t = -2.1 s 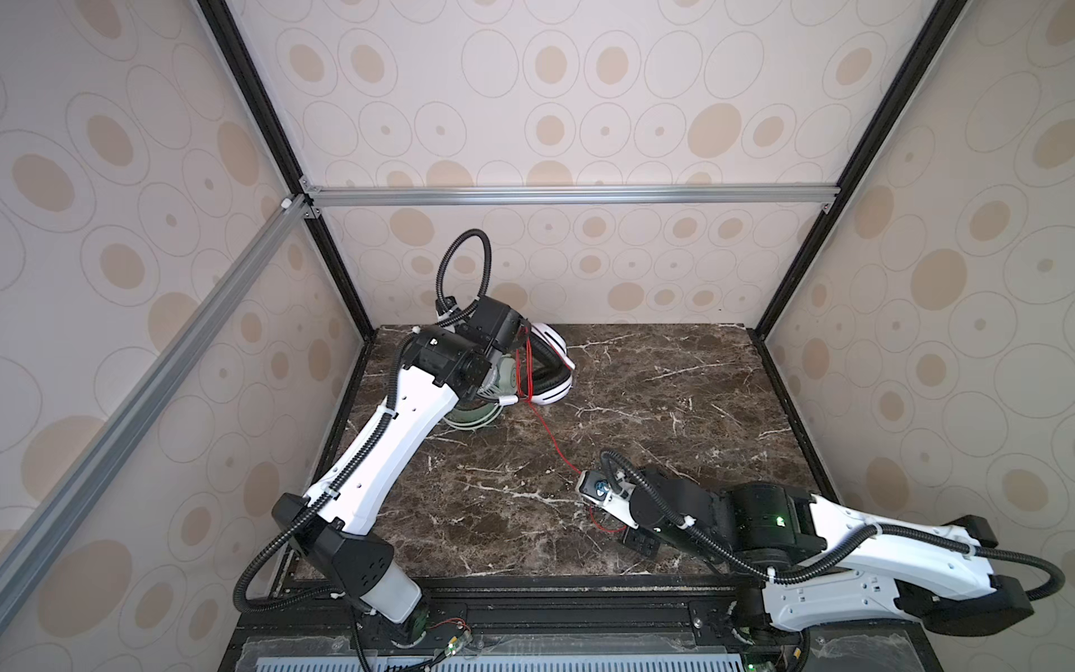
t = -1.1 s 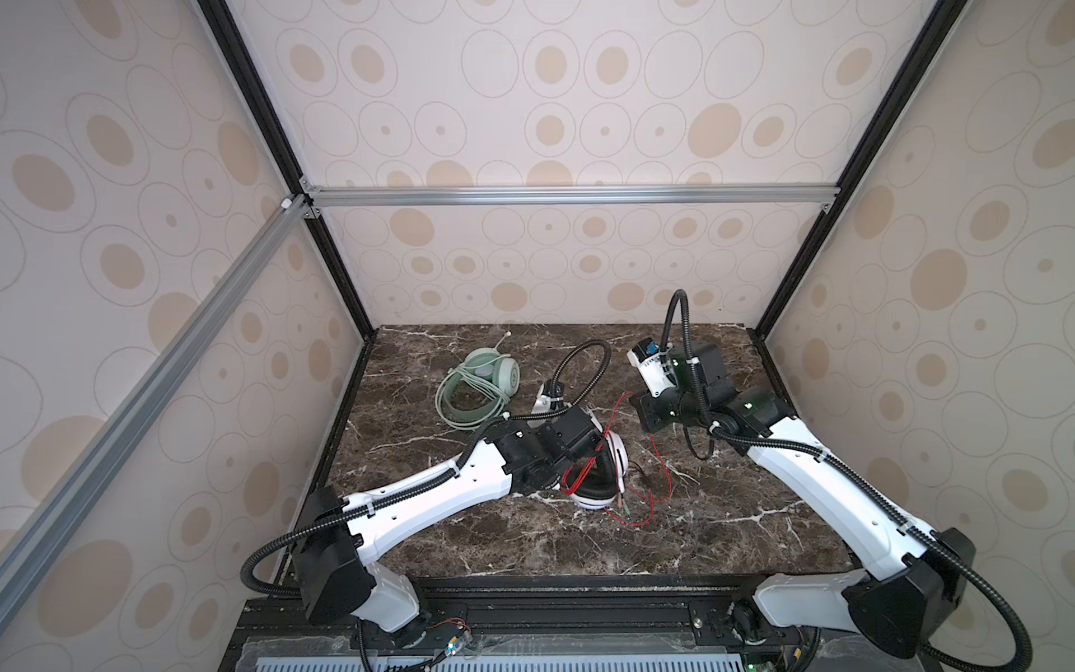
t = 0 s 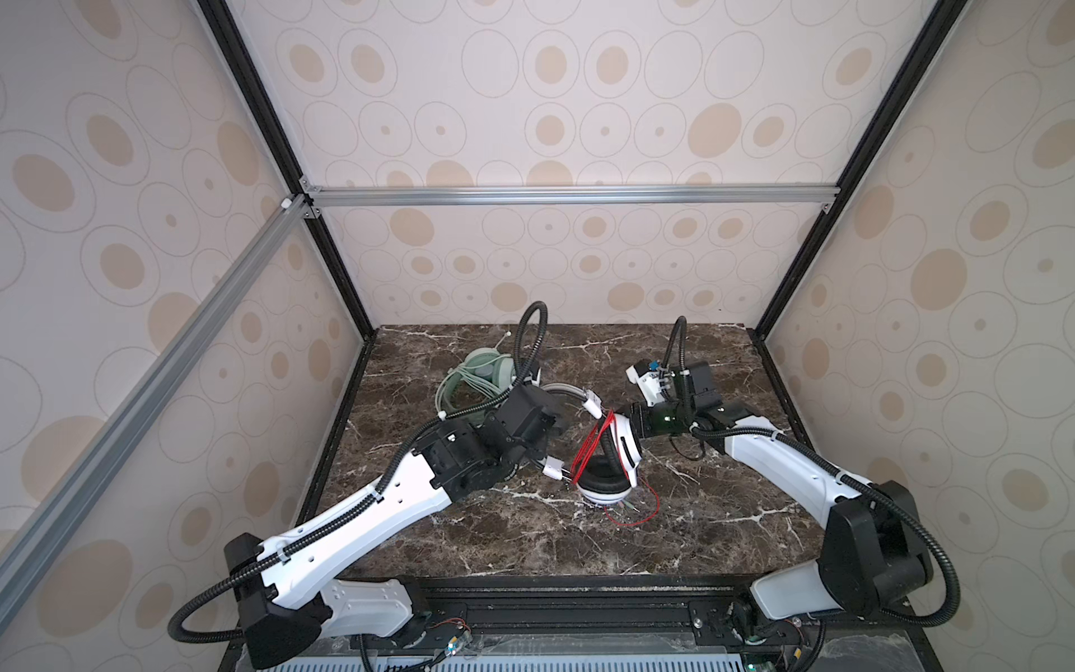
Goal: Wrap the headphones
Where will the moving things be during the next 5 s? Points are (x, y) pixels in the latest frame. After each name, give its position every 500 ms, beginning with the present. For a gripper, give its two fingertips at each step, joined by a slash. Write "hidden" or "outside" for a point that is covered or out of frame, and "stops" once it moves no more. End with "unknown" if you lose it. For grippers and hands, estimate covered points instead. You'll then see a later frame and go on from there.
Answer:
white and black headphones: (593, 447) (574, 388) (575, 385) (575, 382) (574, 373) (566, 348) (554, 328) (553, 356) (546, 379) (566, 388) (581, 390)
red headphone cable: (606, 464) (583, 437) (583, 428) (584, 422) (584, 418) (582, 407) (574, 399) (566, 419) (583, 421) (592, 413) (595, 400)
left gripper: (524, 427)/(527, 418) (499, 375)/(502, 366) (500, 370)/(503, 362) (501, 367)/(504, 358) (498, 360)/(501, 351) (493, 342)/(495, 334) (490, 329)/(493, 321) (493, 353)/(498, 346) (488, 374)/(493, 367) (502, 383)/(507, 377) (512, 383)/(517, 376)
right gripper: (616, 413)/(618, 418) (610, 449)/(611, 452) (588, 466)/(589, 470) (573, 472)/(575, 476) (575, 465)/(577, 469) (589, 470)/(591, 473) (600, 481)/(602, 484) (590, 495)/(592, 498) (616, 445)/(619, 448) (614, 381)/(617, 384) (608, 346)/(611, 349)

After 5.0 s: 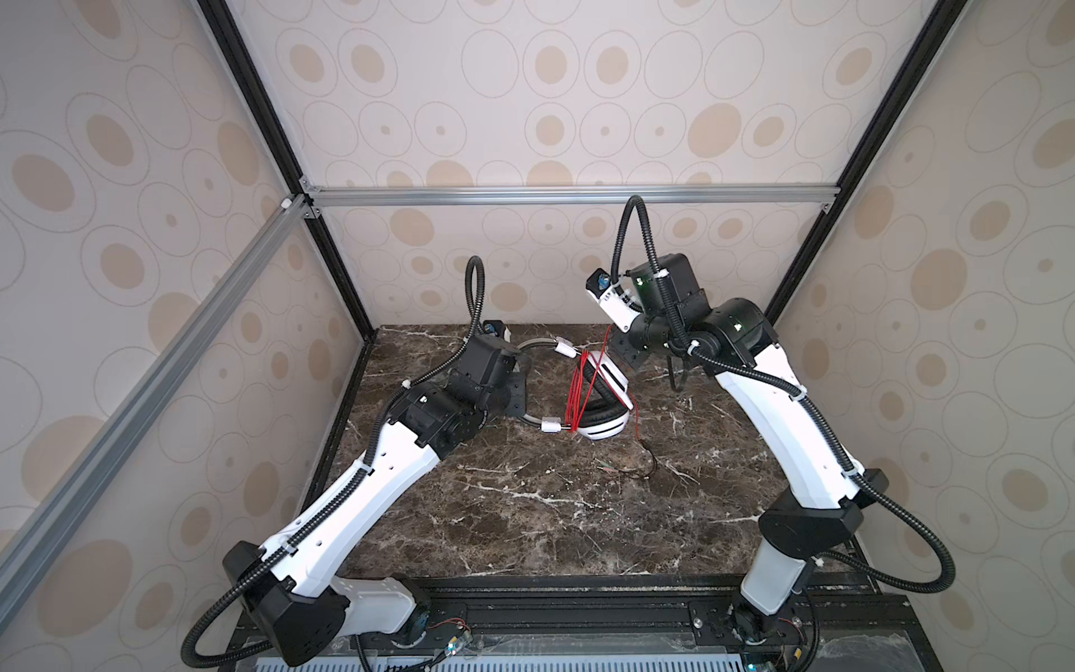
white and black headphones: (581, 390) (586, 407) (581, 391) (578, 360) (574, 350) (564, 351) stops
red headphone cable: (595, 400) (591, 405) (584, 395) (580, 371) (576, 361) (568, 363) (556, 356) stops
left gripper: (512, 383)/(517, 376) (516, 391)/(519, 383) (502, 375)/(506, 366) (499, 350)/(501, 341) (501, 340)/(502, 332) (494, 343)/(496, 335) stops
right gripper: (608, 346)/(611, 349) (600, 344)/(601, 348) (615, 398)/(618, 407) (618, 456)/(638, 444) (619, 485)/(641, 474) (619, 486)/(642, 477) (596, 472)/(618, 462) (559, 445)/(578, 437) (563, 444)/(575, 438) (574, 449)/(585, 444) (566, 443)/(577, 438)

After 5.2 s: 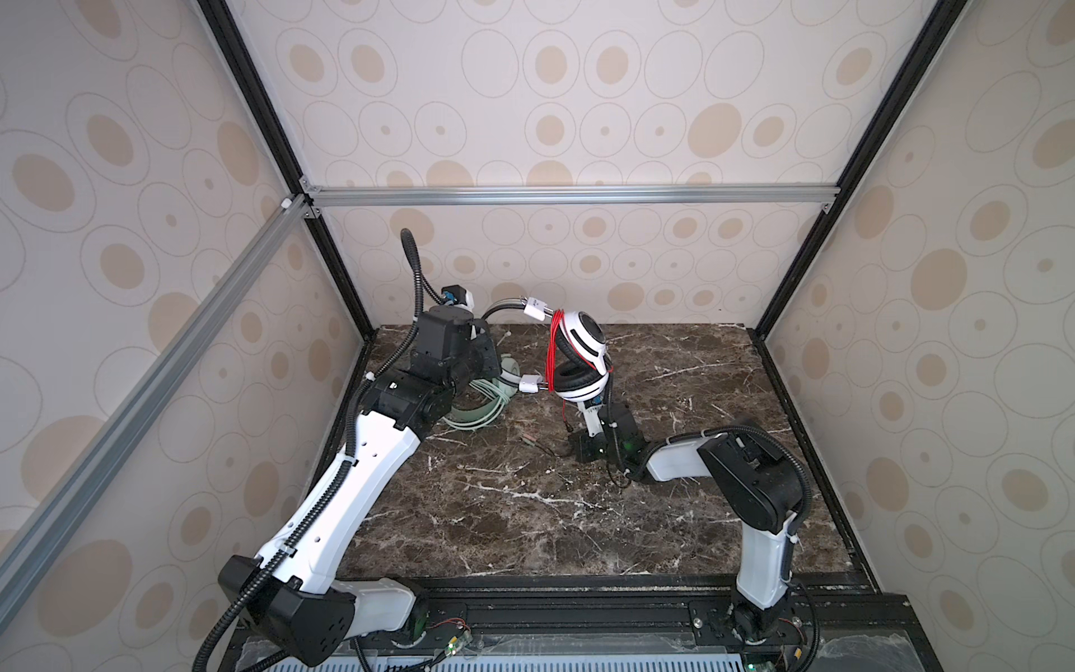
red headphone cable: (559, 360) (563, 358) (575, 353) (582, 353) (580, 359) (577, 363) (575, 362) (570, 357) (561, 356) (555, 365) (548, 373)
right gripper: (563, 440)/(574, 435) (601, 410)/(605, 413) (623, 385)/(626, 388) (641, 414)/(644, 417) (635, 455)/(638, 457) (620, 475)/(623, 477) (607, 475)/(611, 477) (594, 442)/(597, 443) (585, 426)/(588, 427) (571, 441)/(574, 443) (547, 456)/(551, 457)

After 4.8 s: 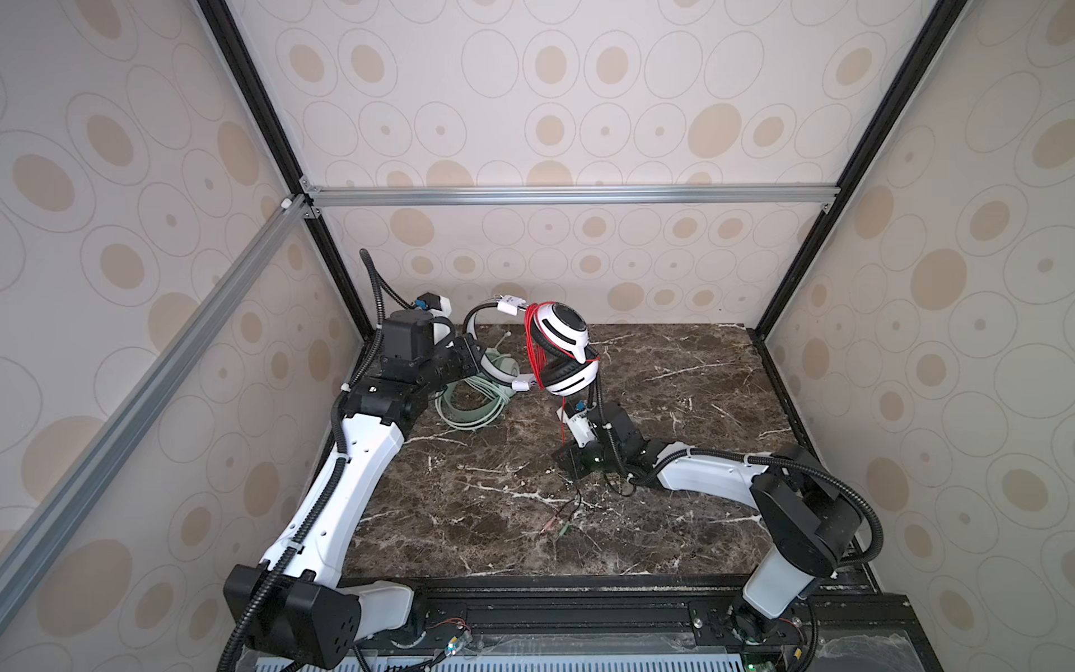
white and black headphones: (544, 344) (554, 348) (534, 341) (516, 336) (553, 357) (578, 376) (586, 389) stops
red headphone cable: (549, 373) (546, 373) (537, 371) (519, 363) (554, 370) (582, 383) (594, 399) stops
left gripper: (470, 348)/(470, 339) (492, 346)/(490, 336) (460, 343)/(460, 334) (443, 344)/(445, 336) (495, 352)/(499, 345) (528, 362)/(533, 355) (537, 369)/(543, 363) (536, 369)/(541, 362) (530, 366)/(534, 359) (519, 366)/(522, 358) (516, 363)/(519, 354)
right gripper: (553, 454)/(556, 455) (539, 459)/(543, 460) (556, 482)/(559, 484) (549, 507)/(553, 509) (579, 473)/(582, 475) (613, 438)/(616, 440) (628, 397)/(631, 398) (640, 396)/(647, 395) (648, 429)/(660, 425) (613, 447)/(625, 440) (620, 408)/(627, 403)

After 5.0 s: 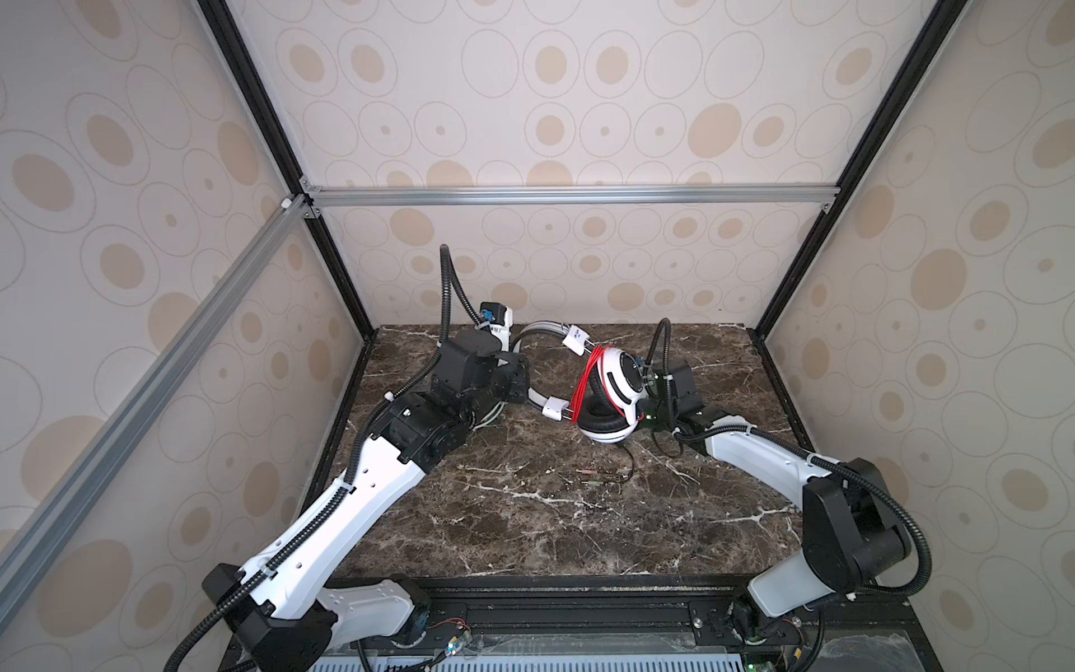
white and black headphones: (588, 385) (586, 390) (567, 374) (572, 370) (584, 381) (577, 389) (556, 374) (556, 344) (557, 323) (559, 318) (559, 314)
red headphone cable: (590, 393) (598, 376) (611, 382) (604, 375) (592, 368) (576, 387) (551, 378) (548, 357) (546, 342) stops
left gripper: (516, 363)/(519, 354) (521, 366)/(524, 358) (504, 358)/(507, 349) (501, 353)/(504, 345) (513, 361)/(515, 352) (501, 369)/(503, 361) (478, 369)/(478, 360) (481, 349)/(477, 341) (484, 336)/(479, 328) (486, 331)/(481, 323) (487, 328)/(482, 319)
right gripper: (620, 408)/(627, 403) (635, 378)/(637, 381) (662, 433)/(663, 436) (661, 402)/(662, 405) (624, 351)/(626, 355) (615, 412)/(618, 415) (601, 431)/(612, 422) (593, 449)/(608, 440) (597, 469)/(616, 459) (586, 469)/(606, 459) (551, 444)/(573, 432)

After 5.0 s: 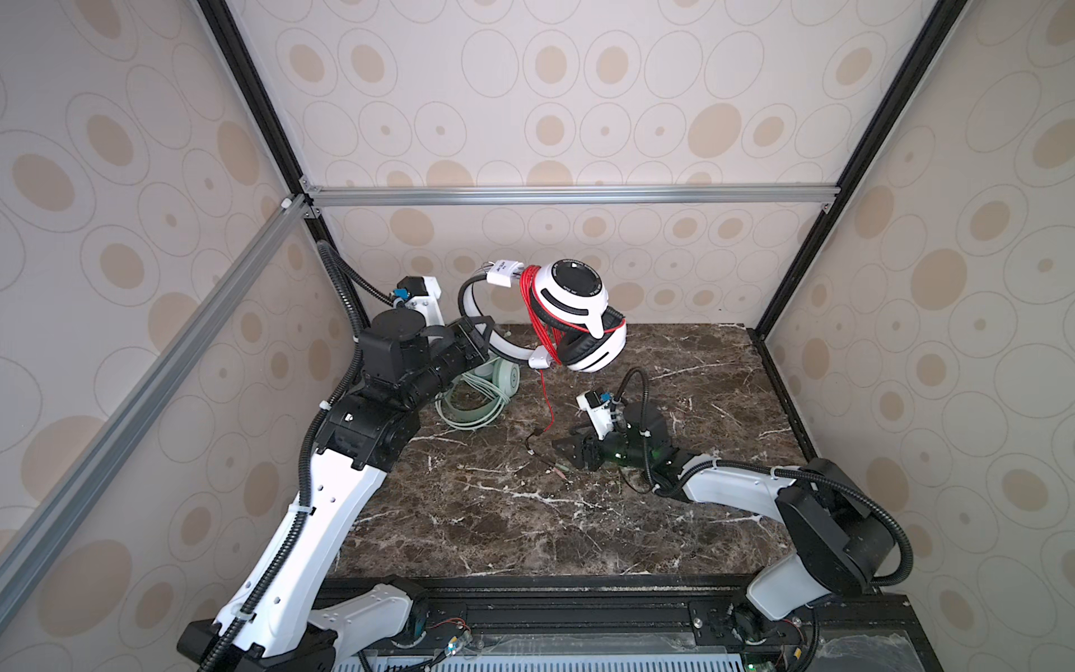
white and black headphones: (559, 314) (558, 314) (554, 313) (554, 314) (552, 316) (548, 319) (519, 317) (524, 320) (539, 324) (554, 329) (537, 329)
red headphone cable: (543, 334) (541, 332) (536, 329) (536, 329) (534, 332) (534, 338) (513, 347) (521, 351) (539, 354) (556, 356) (543, 354)
left gripper: (487, 328)/(482, 319) (484, 326)/(479, 318) (480, 326)/(475, 318) (480, 327)/(475, 319) (478, 329)/(473, 321) (472, 332)/(467, 324) (437, 337)/(434, 328) (439, 339)/(438, 330) (452, 340)/(451, 331) (465, 341)/(465, 333) (450, 341)/(450, 333)
right gripper: (551, 444)/(573, 432) (533, 444)/(553, 432) (522, 437)/(539, 426) (521, 428)/(531, 424) (526, 435)/(530, 433) (531, 446)/(535, 445) (539, 484)/(542, 482) (562, 501)/(566, 500) (589, 512)/(593, 512) (616, 522)/(620, 524) (618, 522)/(621, 524)

